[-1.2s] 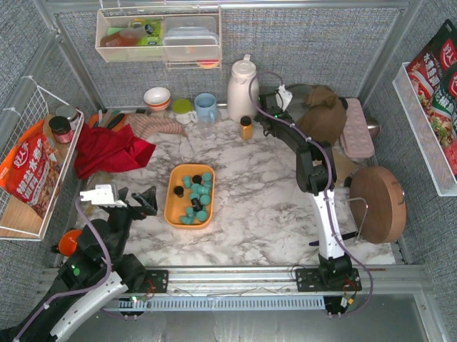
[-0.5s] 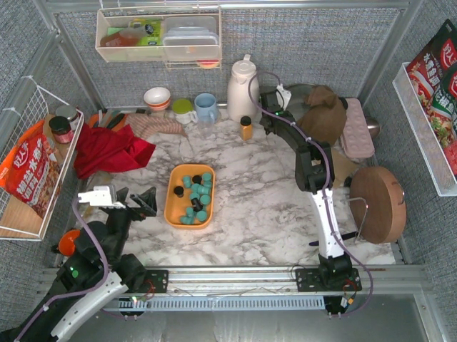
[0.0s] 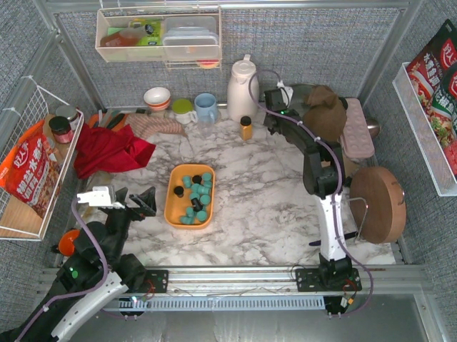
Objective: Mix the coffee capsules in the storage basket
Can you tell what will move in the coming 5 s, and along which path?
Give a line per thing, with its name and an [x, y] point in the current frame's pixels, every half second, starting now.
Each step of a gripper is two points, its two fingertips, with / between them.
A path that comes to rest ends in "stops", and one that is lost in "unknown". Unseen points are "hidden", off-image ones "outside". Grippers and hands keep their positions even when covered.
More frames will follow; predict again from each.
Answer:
black coffee capsule: [196, 202] [196, 202] [196, 202] [196, 202] [176, 220] stops
robot's left gripper: [127, 187]/[154, 186] [129, 187]/[155, 186] [131, 186]/[158, 185] [132, 187]/[159, 185] [132, 187]/[160, 185] [138, 187]/[165, 187] [147, 190]/[173, 192] [124, 184]/[149, 180] [116, 174]/[139, 168] [111, 176]/[133, 167] [115, 174]/[138, 167]
robot's right gripper: [271, 120]/[276, 121] [263, 128]/[269, 128] [222, 156]/[228, 152] [186, 189]/[191, 184] [196, 188]/[214, 173] [287, 179]/[312, 173] [303, 177]/[326, 179] [295, 172]/[317, 171] stops

